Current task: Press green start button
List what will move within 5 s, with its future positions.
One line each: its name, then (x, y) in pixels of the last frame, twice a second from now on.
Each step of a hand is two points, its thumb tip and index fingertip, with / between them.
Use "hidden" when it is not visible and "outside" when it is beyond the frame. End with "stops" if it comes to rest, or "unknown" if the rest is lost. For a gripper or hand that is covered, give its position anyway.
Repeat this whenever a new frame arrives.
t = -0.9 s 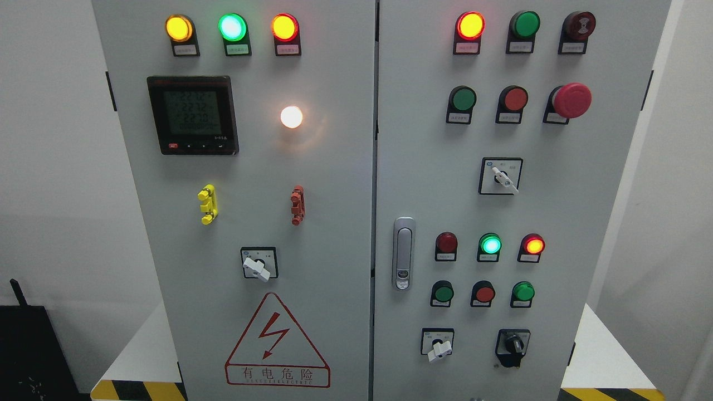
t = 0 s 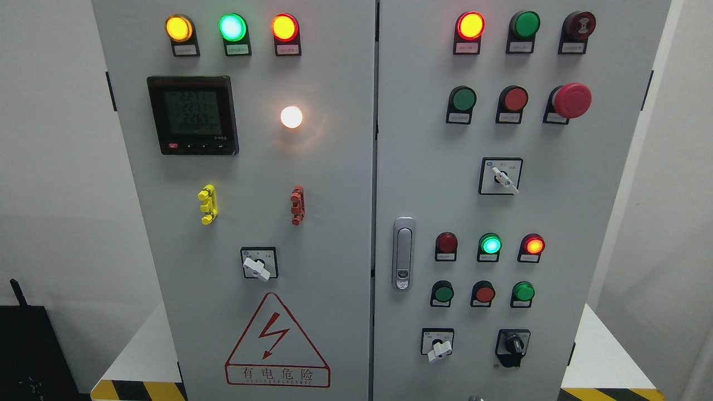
five-fingered robot hand: (457, 400)/(471, 399) (455, 400)/(472, 386) (453, 400)/(472, 372) (451, 400)/(470, 355) (448, 400)/(465, 333) (444, 387)/(465, 322) (447, 369)/(463, 307) (443, 355)/(458, 297) (439, 354)/(451, 299) (436, 352)/(448, 295) (434, 349)/(445, 293)

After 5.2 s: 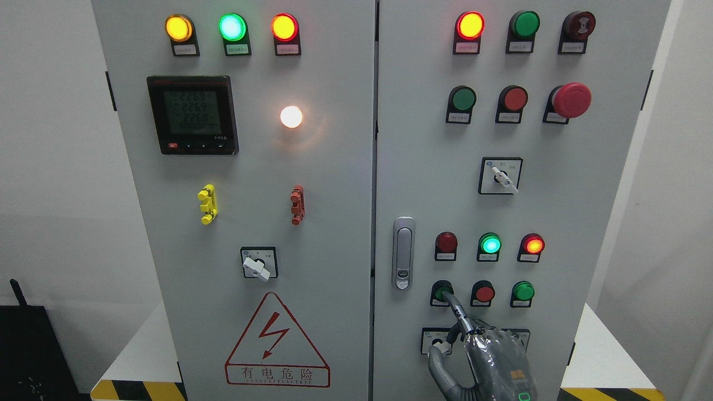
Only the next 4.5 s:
five-fingered robot hand: (433, 349)/(443, 293) (433, 348)/(443, 293) (432, 347)/(442, 292) (433, 349)/(446, 294) (438, 357)/(448, 301) (451, 363)/(462, 310) (460, 365)/(472, 315) (468, 376)/(478, 327) (474, 392)/(477, 341) (477, 400)/(474, 344)

